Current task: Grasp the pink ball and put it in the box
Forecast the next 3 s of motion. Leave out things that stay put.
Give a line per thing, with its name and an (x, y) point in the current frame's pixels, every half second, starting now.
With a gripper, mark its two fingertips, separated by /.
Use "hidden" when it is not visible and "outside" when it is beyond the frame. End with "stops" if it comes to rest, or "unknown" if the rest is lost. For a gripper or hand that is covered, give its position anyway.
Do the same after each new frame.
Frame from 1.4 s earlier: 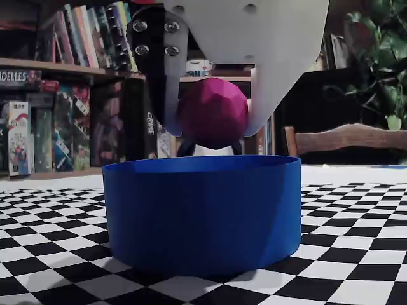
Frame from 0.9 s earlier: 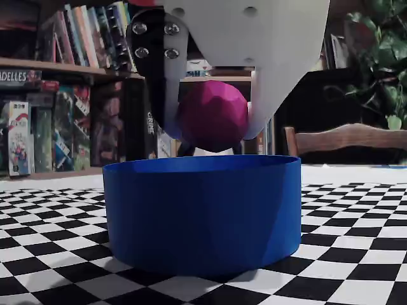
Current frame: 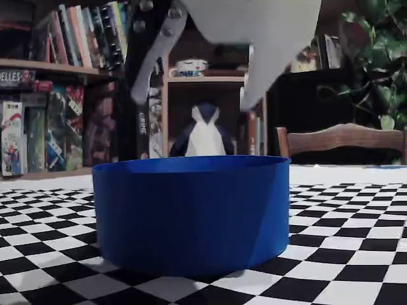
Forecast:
gripper: (139, 102)/(245, 108) outside outside outside (230, 178)/(238, 181) stops

